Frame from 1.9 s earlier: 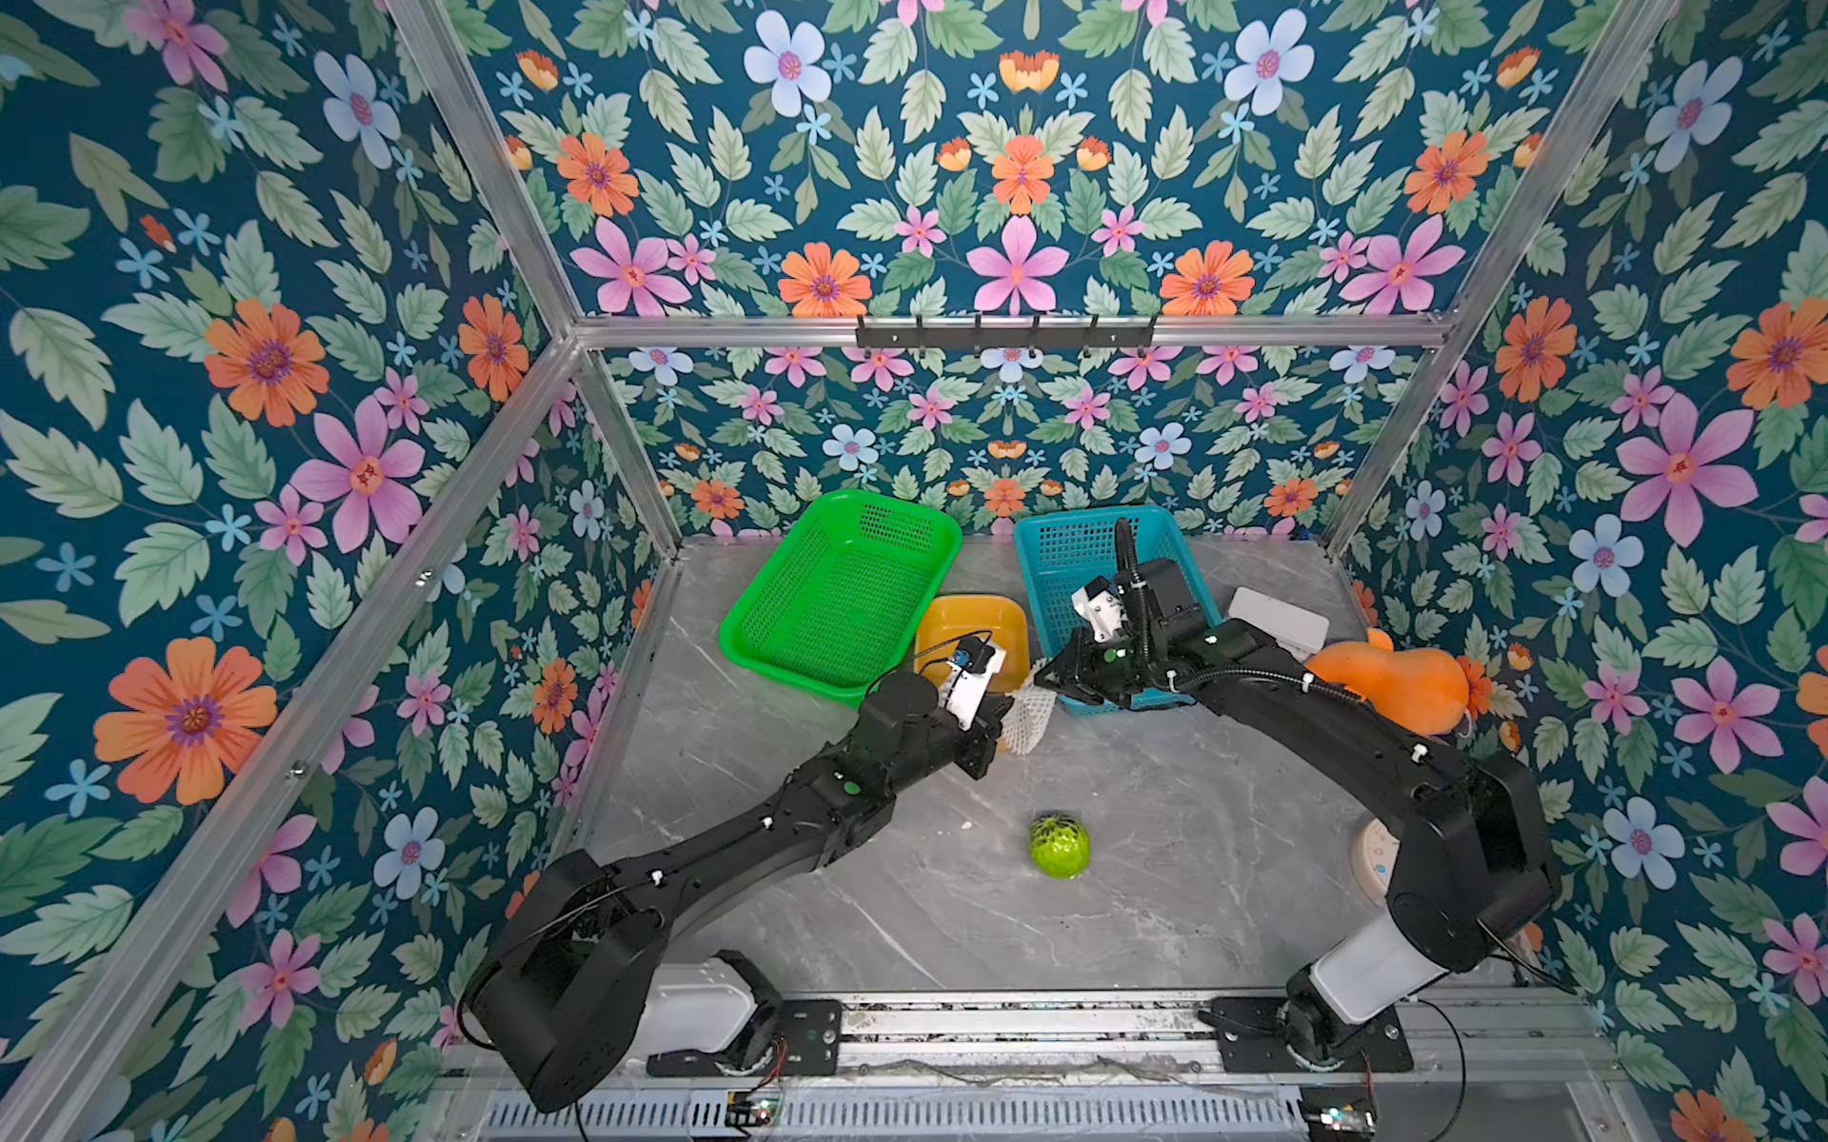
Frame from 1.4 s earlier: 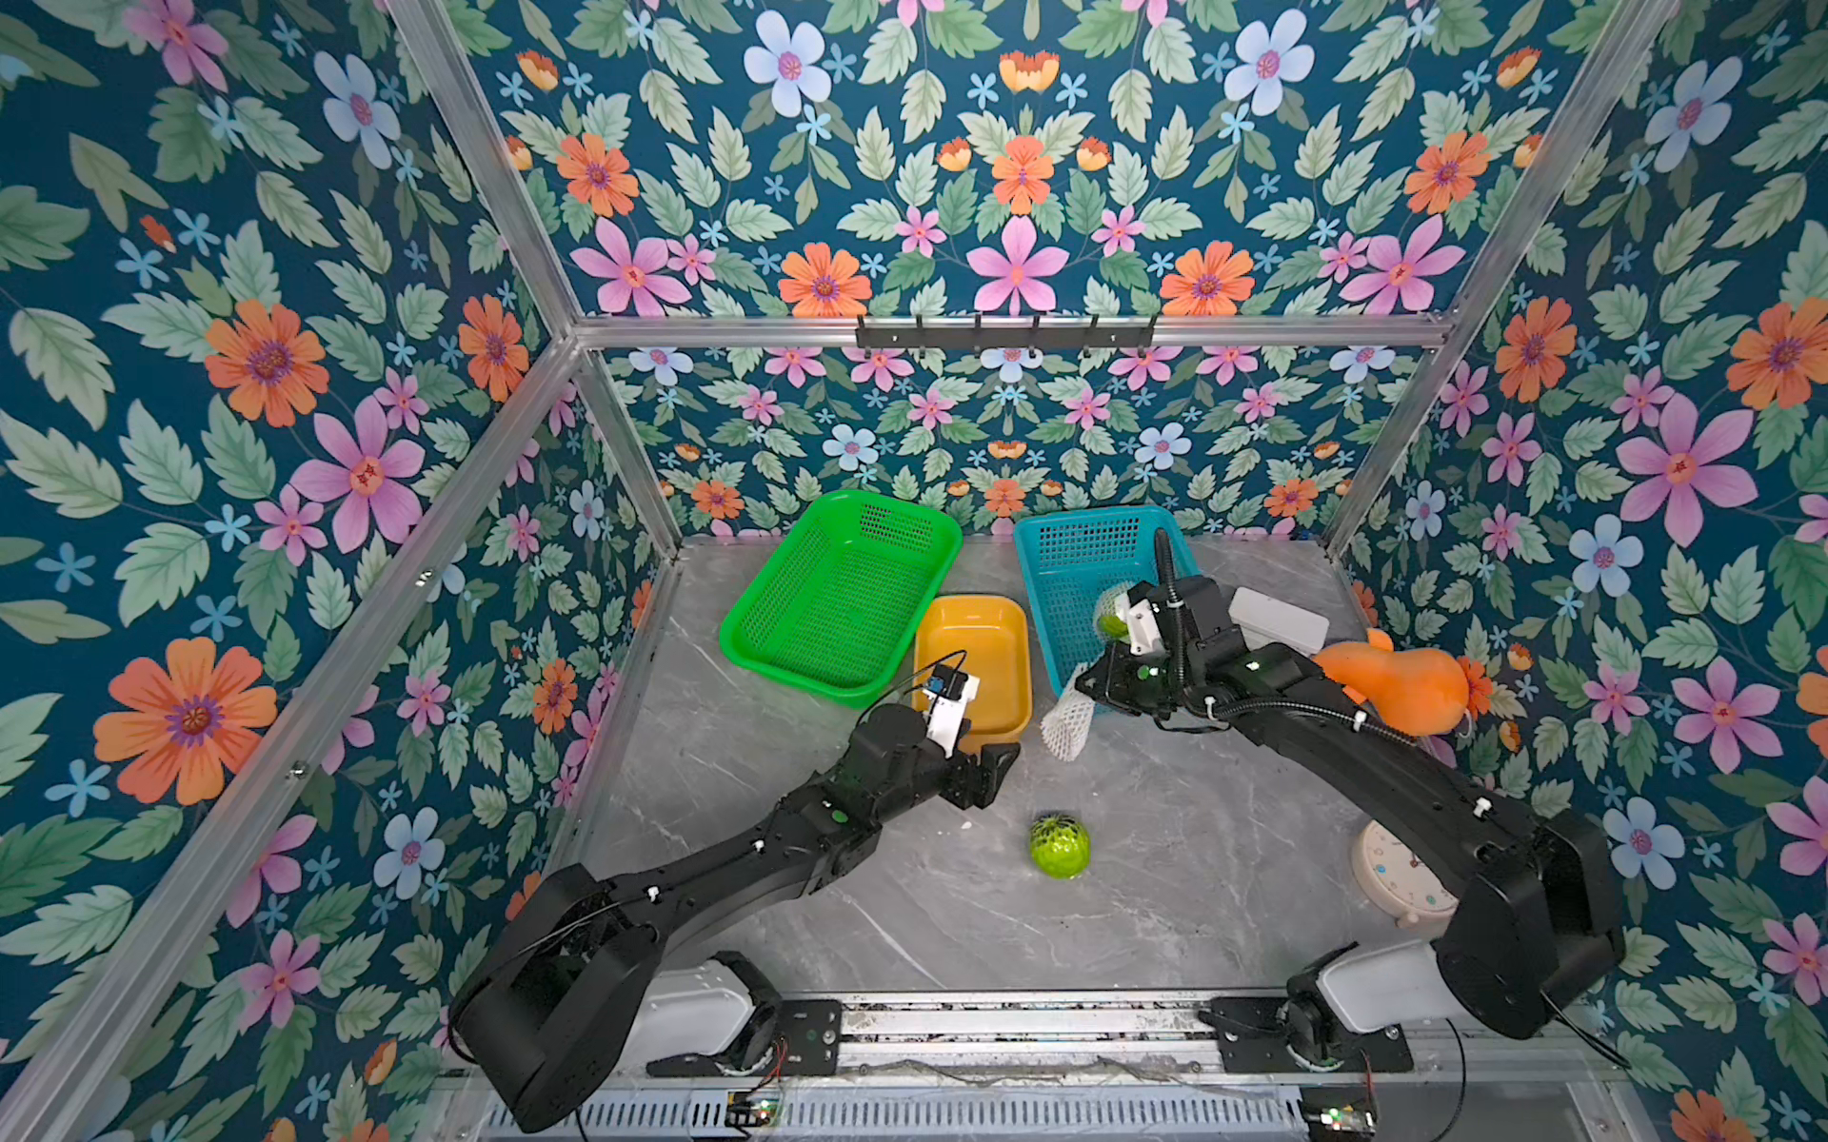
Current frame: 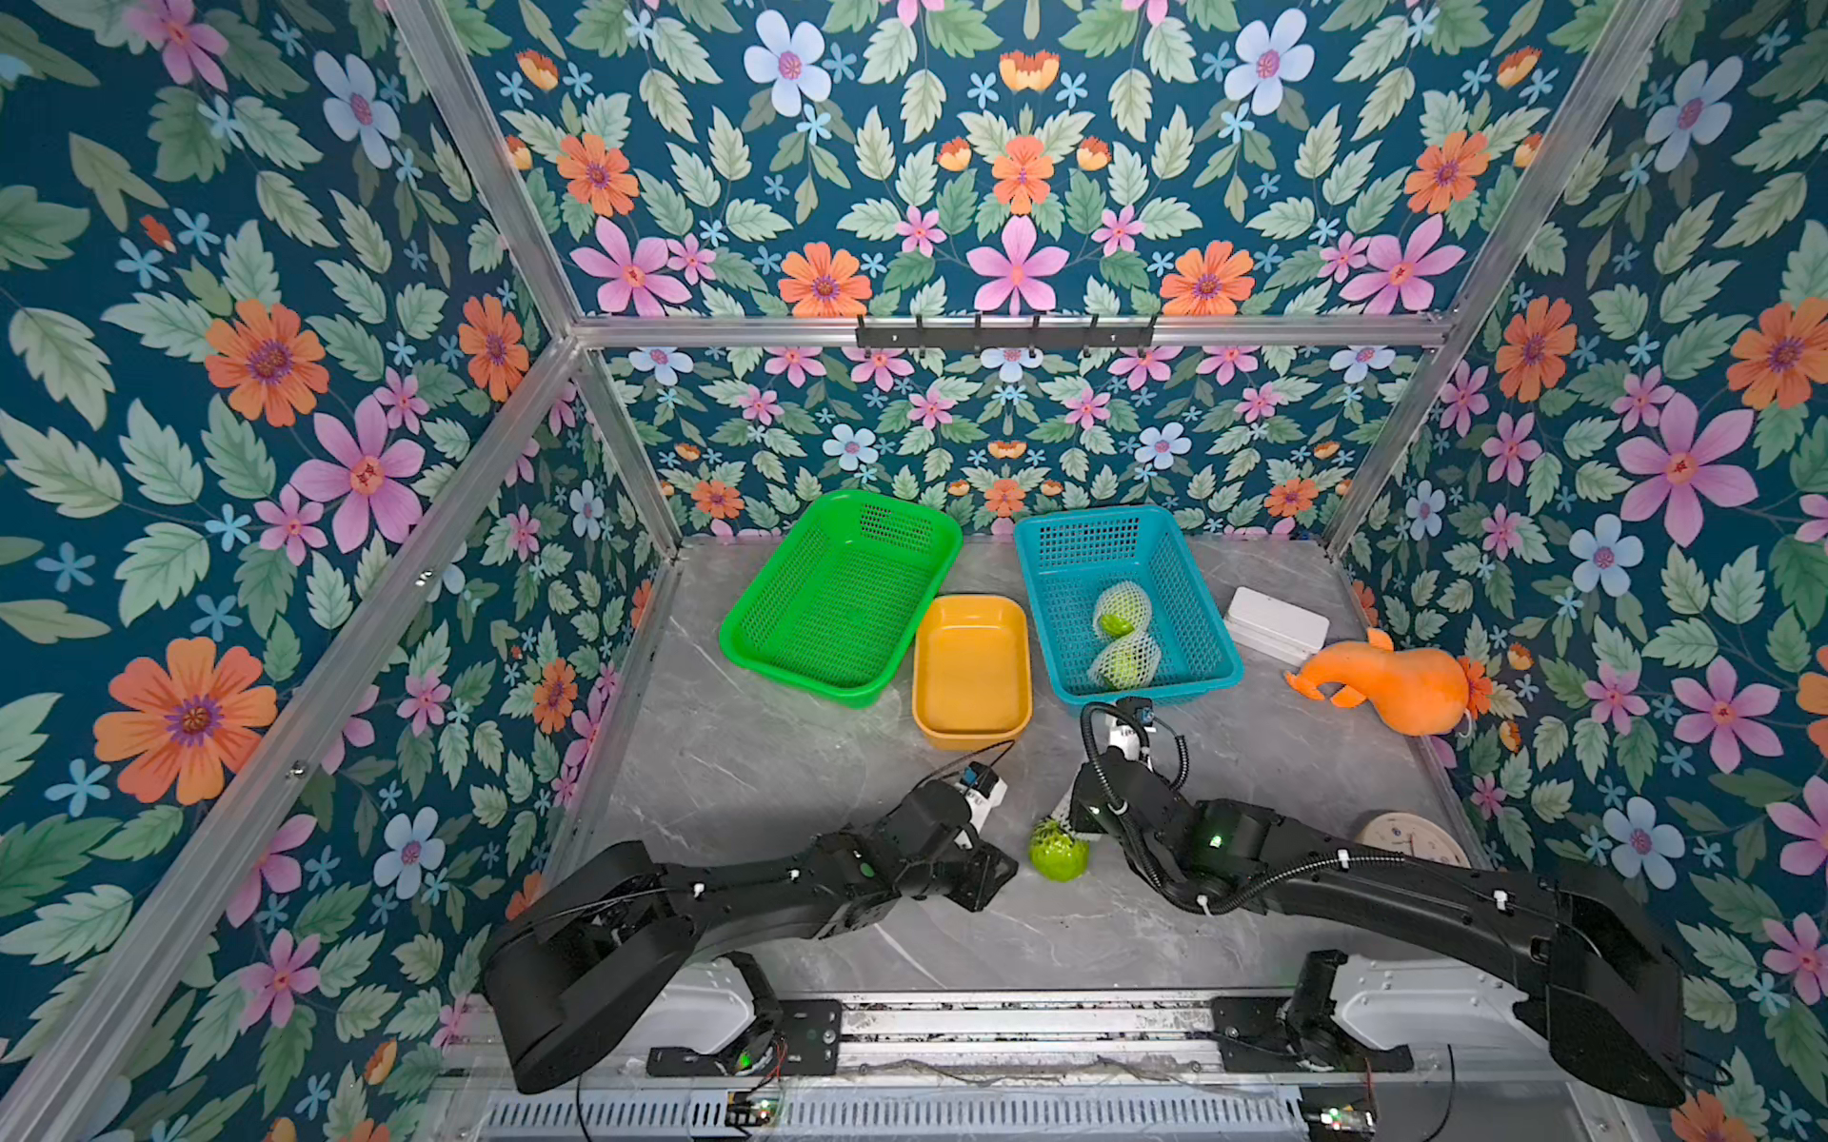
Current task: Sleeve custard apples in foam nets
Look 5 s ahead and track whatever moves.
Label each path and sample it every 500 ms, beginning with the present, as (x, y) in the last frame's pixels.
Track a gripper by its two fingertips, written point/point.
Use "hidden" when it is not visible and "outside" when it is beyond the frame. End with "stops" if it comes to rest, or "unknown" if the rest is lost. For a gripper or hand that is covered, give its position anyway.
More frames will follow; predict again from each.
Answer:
green custard apple: (1060, 848) (1060, 862) (1063, 879) (1066, 895) (1068, 914) (1065, 939) stops
white foam net: (1074, 808) (1071, 837) (1069, 855) (1067, 873) (1065, 894) (1064, 918) (1074, 899) (1087, 839) (1077, 806) (1053, 797) (998, 765)
robot's left gripper: (997, 861)/(1015, 871) (1012, 870)/(1030, 879) (1015, 867)/(1033, 875) (1008, 856)/(1029, 864) (993, 841)/(1015, 850) (990, 837)/(1014, 847) (992, 831)/(1016, 841) (1006, 797)/(1053, 825) (1032, 801)/(1079, 834) (1062, 821)/(1065, 823) (973, 770)/(975, 770)
robot's right gripper: (1084, 770)/(1089, 771) (1070, 799)/(1079, 799) (1069, 826)/(1081, 826) (1068, 840)/(1100, 841) (1068, 853)/(1099, 853) (1041, 888)/(1101, 878) (1083, 875)/(1089, 874) (1102, 814)/(1105, 815) (1075, 791)/(1078, 791) (1068, 796)/(1077, 797) (1042, 847)/(1110, 840)

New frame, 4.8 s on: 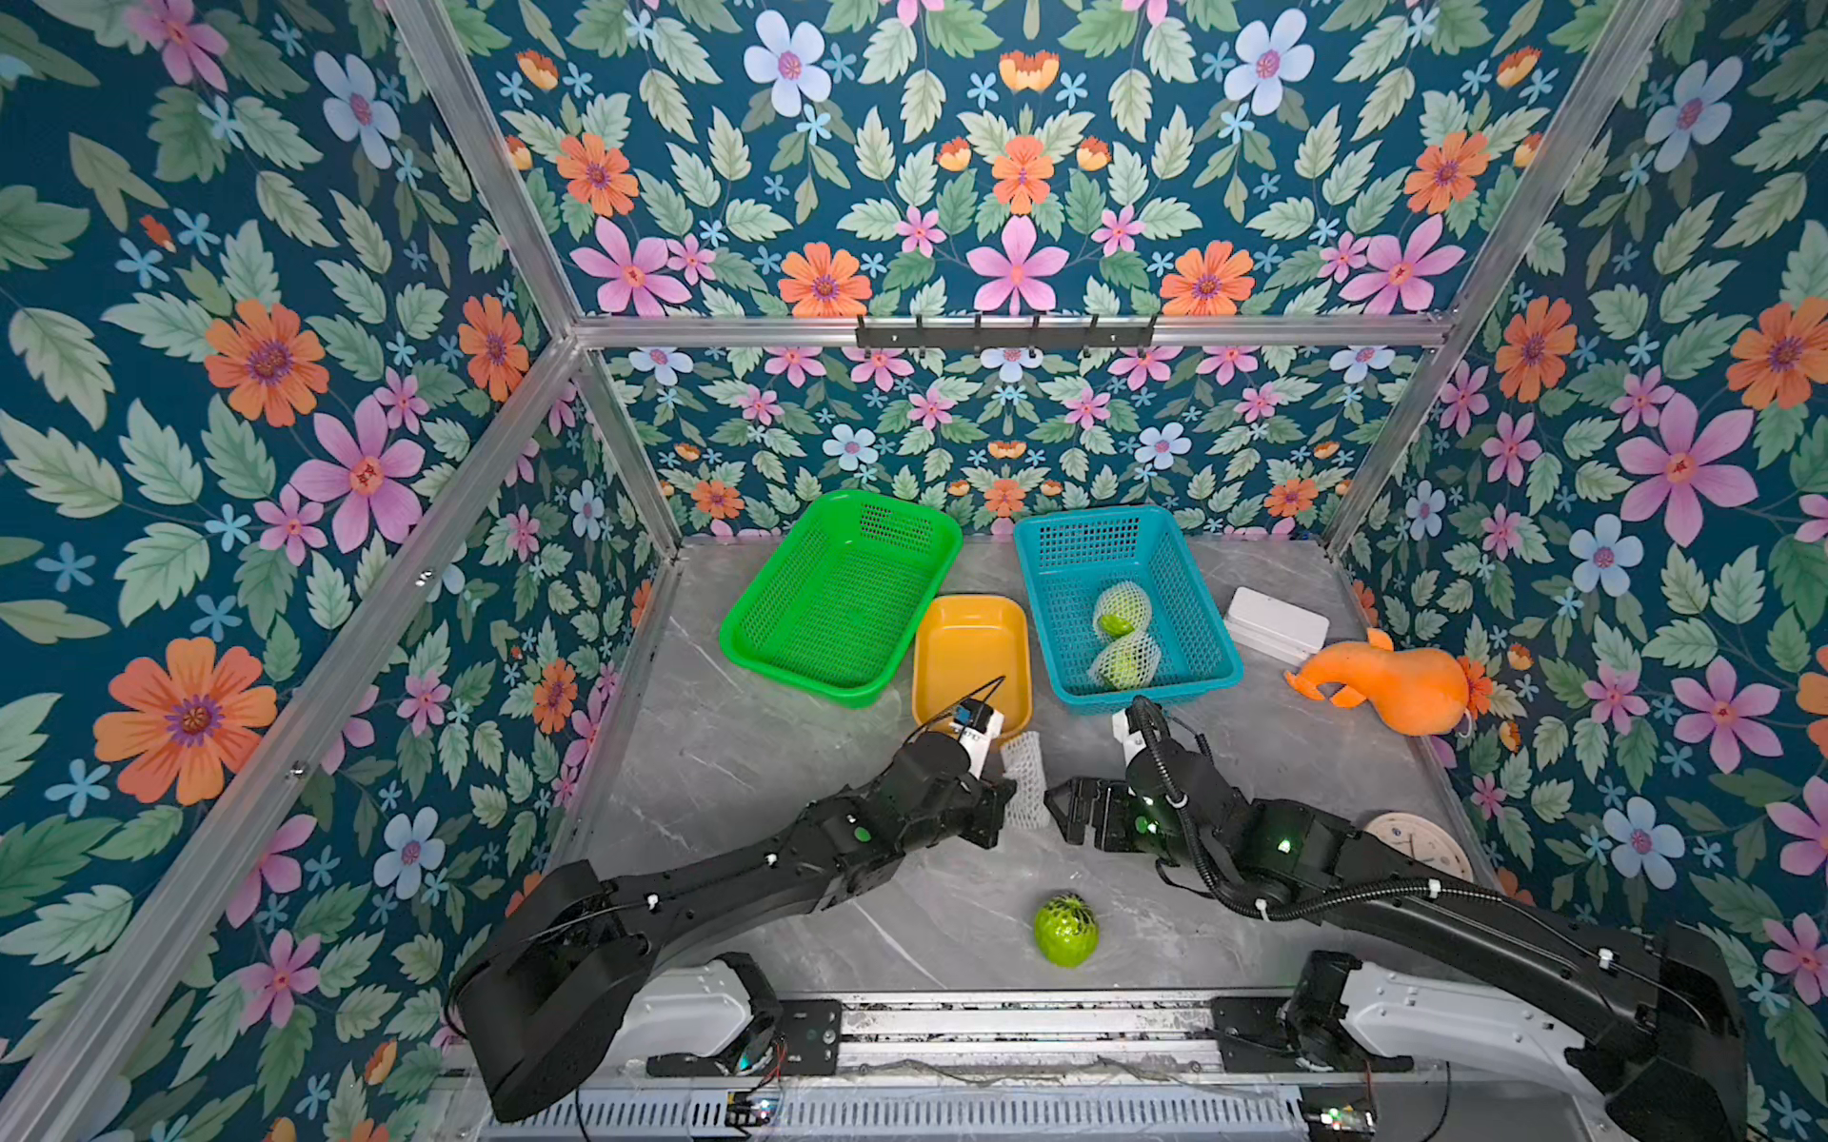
green custard apple: (1065, 931) (1065, 931) hidden hidden (1023, 859) stops
white foam net: (1023, 779) (961, 744) (938, 734) (923, 734) (911, 735) (950, 748) (992, 759) (1014, 765) (1026, 766) (1051, 782) (1045, 797)
robot's left gripper: (1013, 788)/(1016, 789) (944, 752)/(947, 752) (928, 748)/(931, 749) (909, 749)/(912, 749) (903, 749)/(906, 749) (938, 760)/(940, 761) (997, 766)/(999, 768) (1003, 772)/(1005, 775) (1001, 771)/(1007, 778) (944, 791)/(994, 830) (978, 881)/(980, 882)
robot's right gripper: (1047, 799)/(1112, 803) (1041, 921)/(1112, 900) (1031, 943)/(1094, 926) (1014, 884)/(1067, 878) (982, 845)/(1054, 835) (1006, 787)/(1076, 775) (1018, 727)/(1056, 724) (1024, 725)/(1044, 726) (1031, 735)/(1034, 735) (1069, 756)/(1071, 756) (1063, 776)/(1064, 776)

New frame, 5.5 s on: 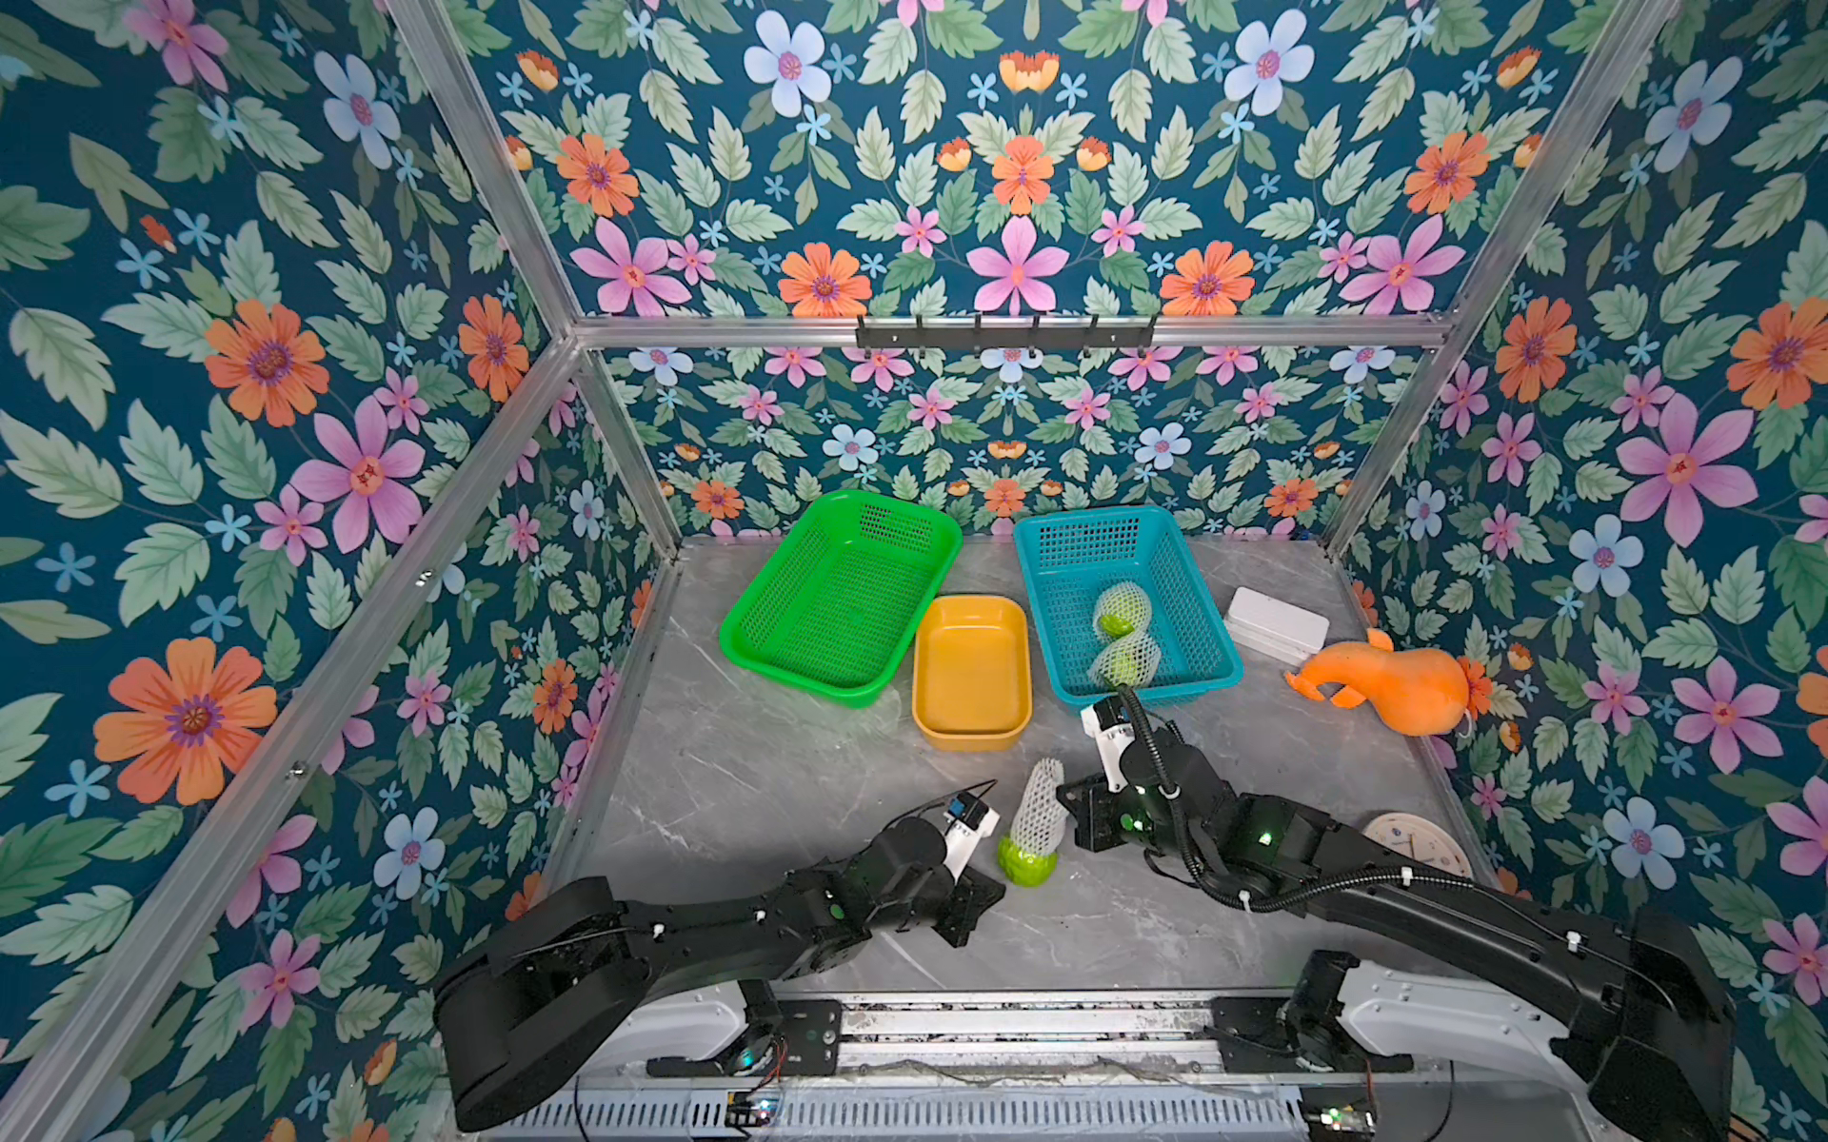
robot's left gripper: (1001, 891)/(1002, 892) (1012, 884)/(1014, 885) (1011, 880)/(1012, 881) (984, 873)/(986, 874) (951, 832)/(980, 843) (946, 819)/(975, 814) (984, 832)/(1003, 824) stops
robot's right gripper: (1058, 793)/(1060, 793) (1058, 815)/(1060, 815) (1038, 803)/(1040, 803) (1024, 818)/(1026, 818) (1019, 818)/(1039, 814) stops

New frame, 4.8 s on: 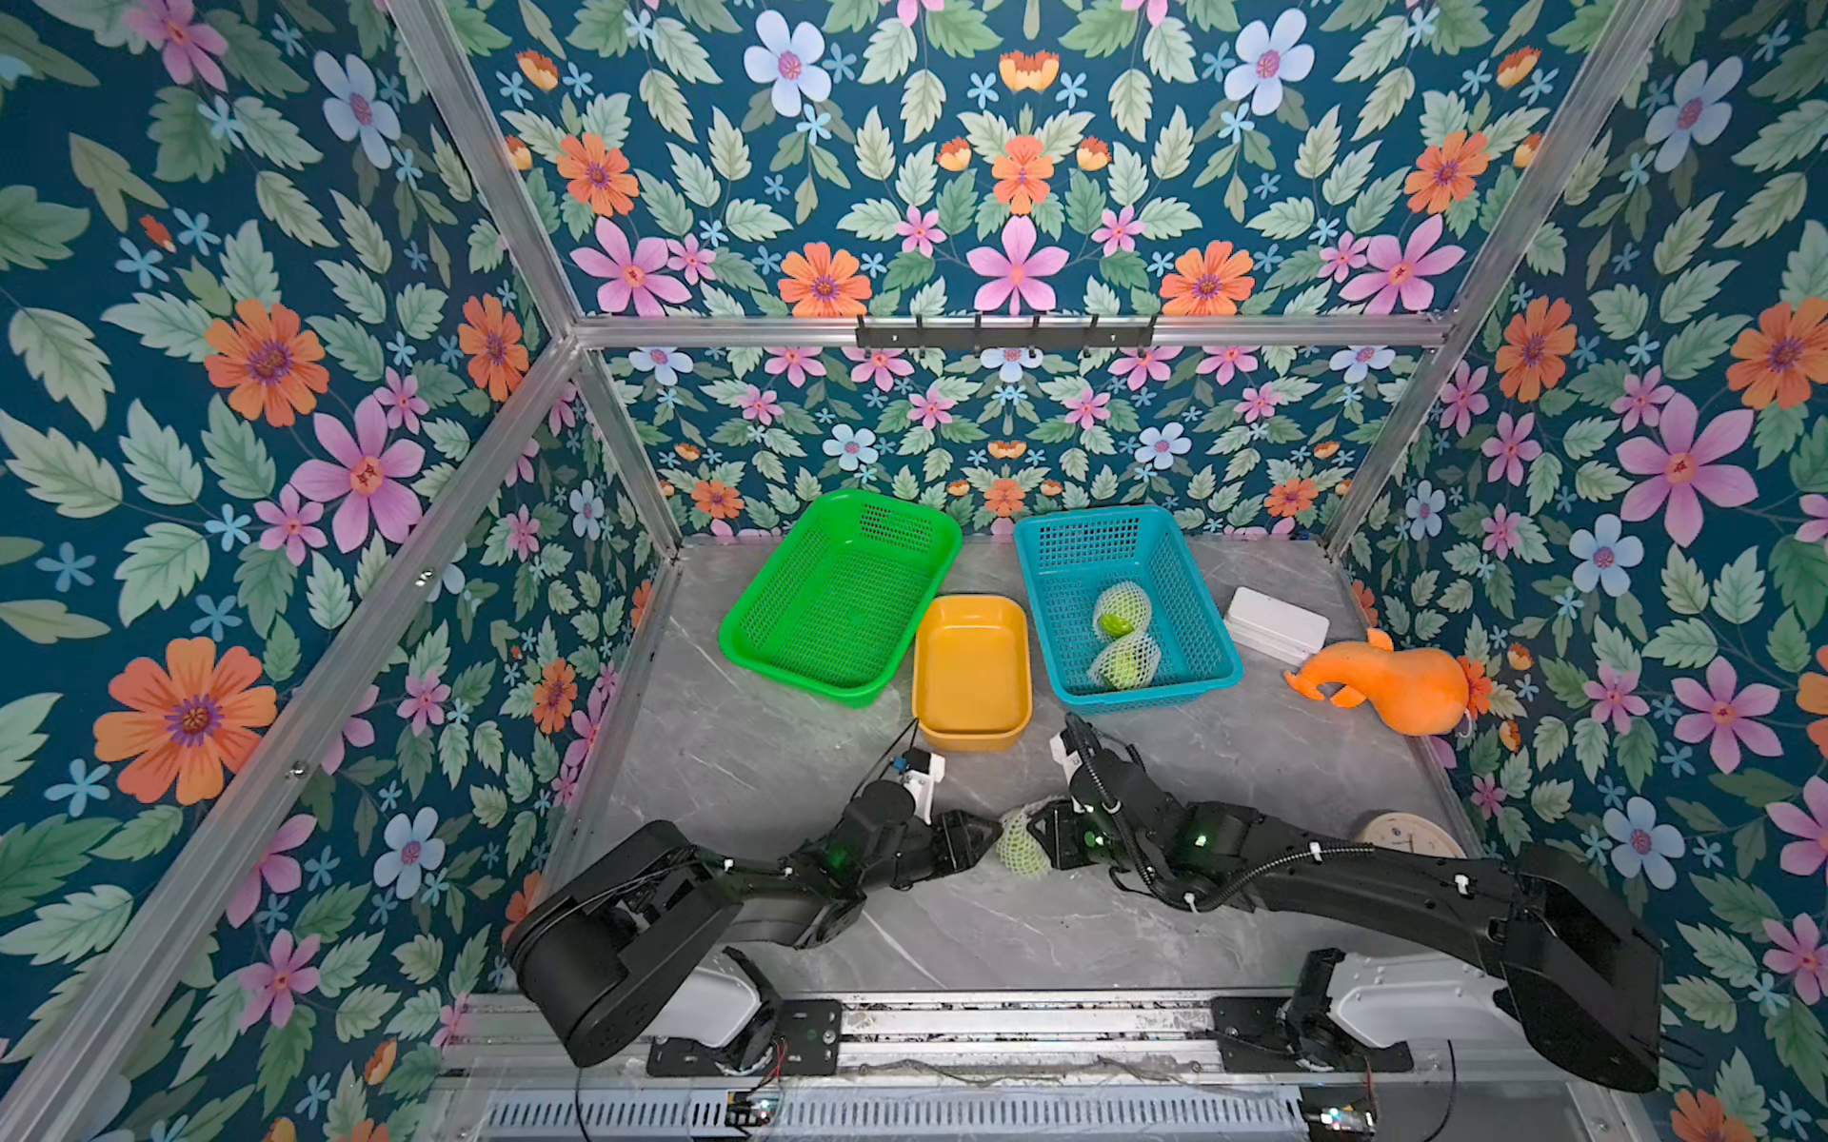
robot's right gripper: (1028, 825)/(1043, 823) (1034, 828)/(1051, 826) (1035, 832)/(1081, 826) (1059, 834)/(1108, 829) (1068, 861)/(1101, 857) (1060, 877)/(1091, 873) (1068, 885)/(1097, 882) (1092, 861)/(1108, 863) (1081, 832)/(1105, 839) (1070, 816)/(1090, 830) (1070, 817)/(1071, 818)

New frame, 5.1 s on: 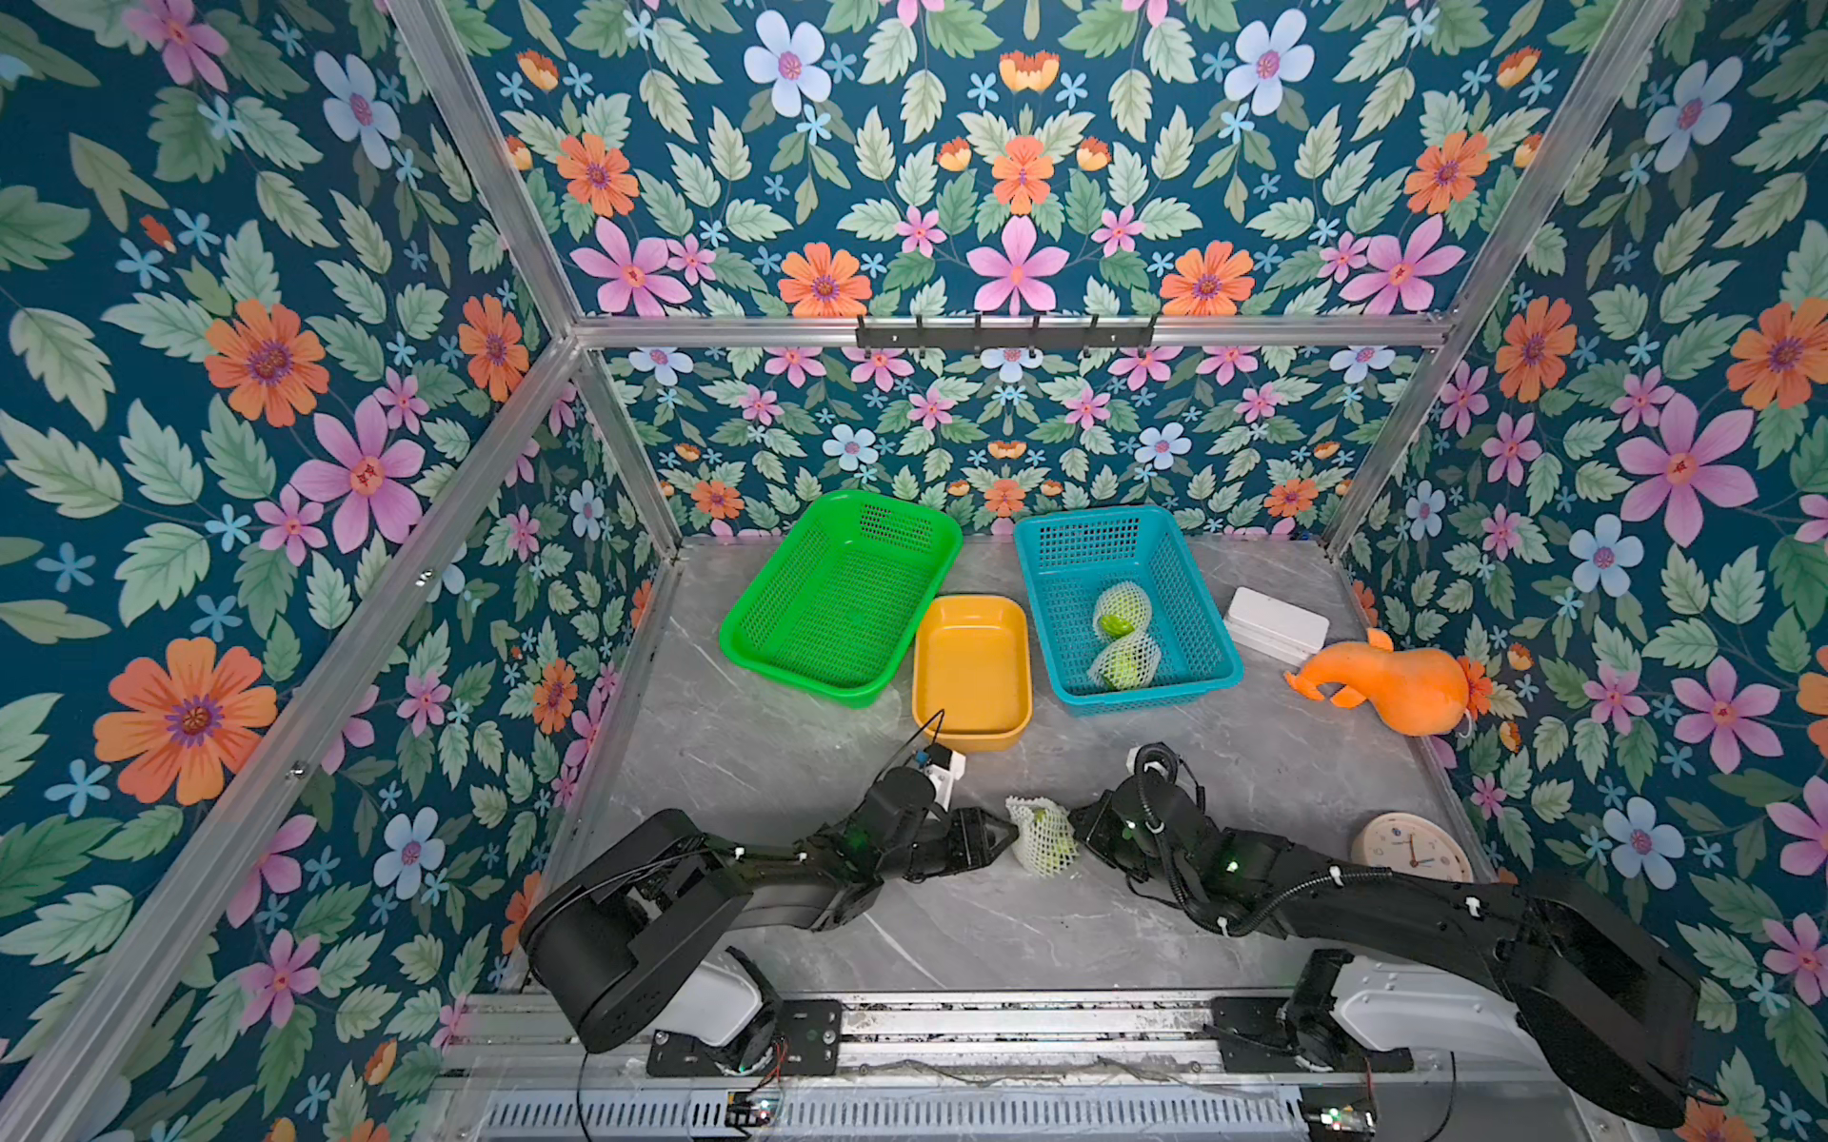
white foam net: (1043, 837) (1046, 838) (1046, 841) (1043, 841) (1047, 842) (1060, 847) (1076, 853) (1068, 854) (1065, 850) (1071, 847) (1084, 845)
robot's left gripper: (994, 839)/(1016, 833) (993, 841)/(1015, 836) (987, 850)/(1010, 844) (984, 852)/(1007, 846) (988, 848)/(1011, 842) (988, 849)/(1011, 843) (1018, 846)/(1039, 843) (1008, 851)/(1031, 847) (986, 866)/(1001, 864) (1023, 863)/(1024, 863) (1050, 854)/(1051, 854)
robot's right gripper: (1072, 818)/(1073, 819) (1083, 839)/(1085, 840) (1081, 843)/(1084, 845) (1069, 837)/(1091, 849) (1102, 849)/(1131, 864) (1105, 838)/(1132, 849) (1095, 824)/(1120, 828) (1071, 836)/(1090, 840) (1074, 834)/(1092, 838) stops

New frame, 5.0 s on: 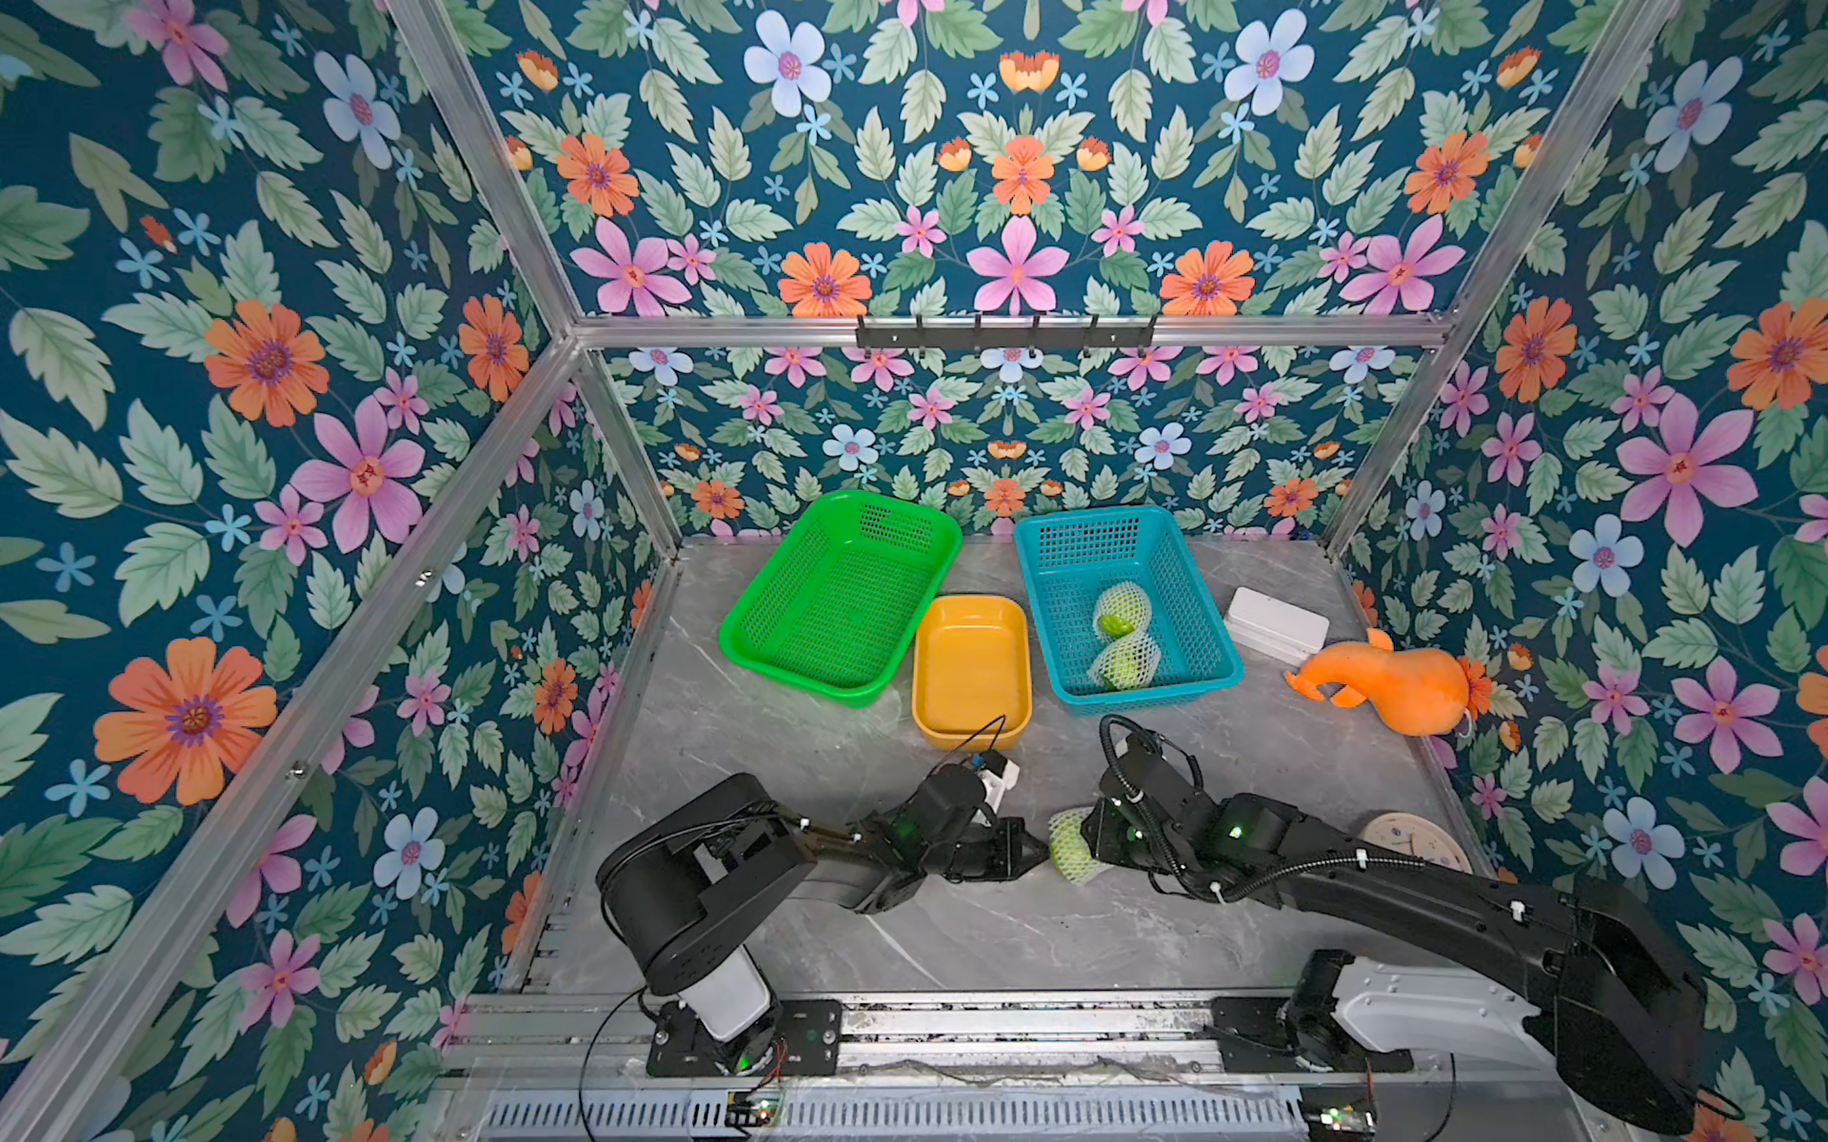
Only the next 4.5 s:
robot's left gripper: (1048, 854)/(1049, 854) (1065, 847)/(1067, 847) (1039, 854)/(1040, 854) (1011, 869)/(1014, 869) (983, 844)/(987, 844) stops
robot's right gripper: (1081, 831)/(1102, 836) (1090, 833)/(1128, 841) (1119, 814)/(1166, 827) (1090, 835)/(1152, 844) (1036, 855)/(1098, 830) (1020, 839)/(1080, 814) (1040, 851)/(1095, 831) (1046, 882)/(1107, 865) (1037, 863)/(1107, 846) (1042, 857)/(1113, 836)

